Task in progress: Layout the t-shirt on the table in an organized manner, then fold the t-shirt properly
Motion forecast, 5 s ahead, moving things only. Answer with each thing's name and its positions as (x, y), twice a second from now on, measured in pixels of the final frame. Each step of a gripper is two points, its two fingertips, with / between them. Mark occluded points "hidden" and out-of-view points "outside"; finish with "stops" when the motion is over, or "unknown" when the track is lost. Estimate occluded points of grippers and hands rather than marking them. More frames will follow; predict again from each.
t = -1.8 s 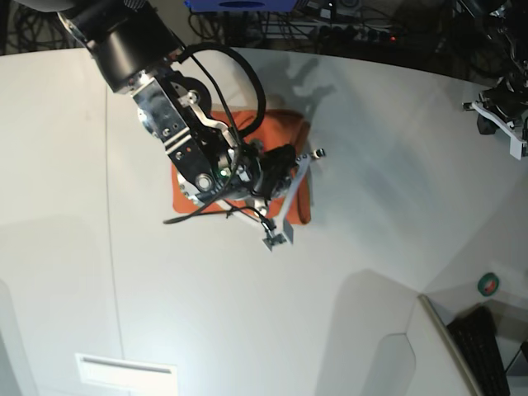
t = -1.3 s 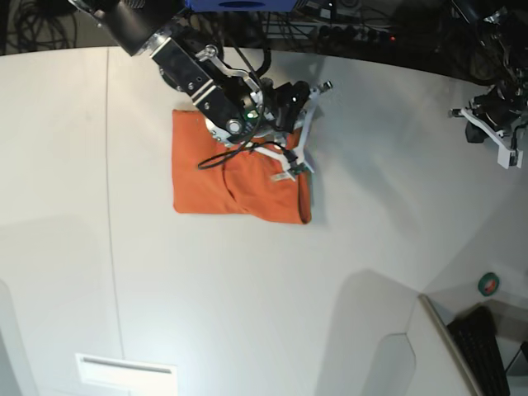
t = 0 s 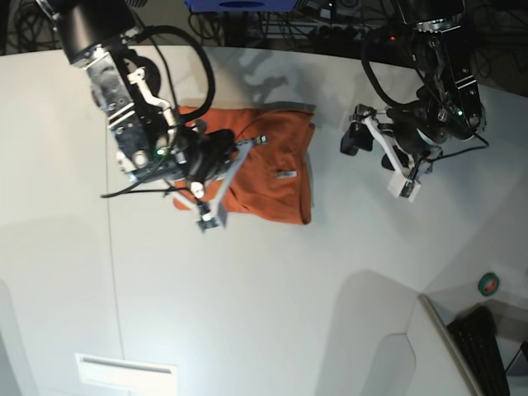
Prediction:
orange t-shirt: (243, 163) (243, 163) (243, 163) (243, 163) (244, 163) (246, 163) (248, 164) (248, 164) (251, 162) (254, 143) (250, 130)
robot's left gripper: (382, 162)/(346, 149) (326, 165)/(292, 156) (319, 170)/(285, 164) (281, 196)/(281, 196) (269, 182)/(269, 182) (282, 198)/(282, 198) (346, 177)/(308, 177) (315, 173)/(277, 175) (300, 170)/(296, 170) (289, 166)/(286, 162) (246, 189)/(245, 184)
robot's right gripper: (231, 172)/(231, 172) (175, 168)/(175, 168) (174, 167)/(174, 167) (175, 173)/(174, 173) (136, 180)/(136, 180) (134, 180)/(134, 180) (134, 180)/(134, 180) (135, 180)/(134, 180) (133, 182)/(132, 182) (87, 182)/(87, 181) (81, 171)/(81, 171)

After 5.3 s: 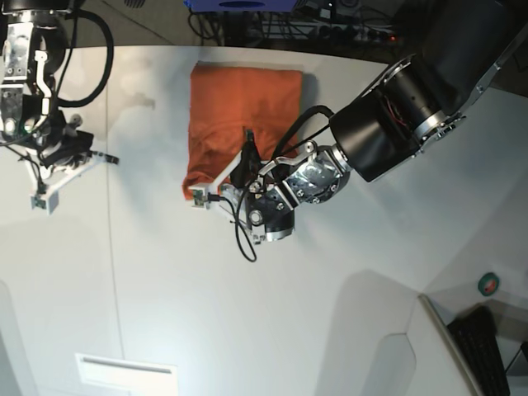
robot's left gripper: (243, 179)/(242, 174) (242, 179)/(242, 174) (230, 209)/(229, 164) (281, 199)/(281, 199) (307, 114)/(307, 114) (294, 100)/(294, 100) (328, 131)/(328, 130) (360, 109)/(360, 109) (384, 43)/(384, 43) outside outside
robot's right gripper: (81, 171)/(81, 171) (81, 172)/(81, 171) (81, 171)/(81, 171) (82, 166)/(82, 166) (82, 166)/(81, 166) (83, 155)/(83, 155) (82, 144)/(82, 143) (58, 92)/(58, 92) (20, 43)/(20, 43) outside outside

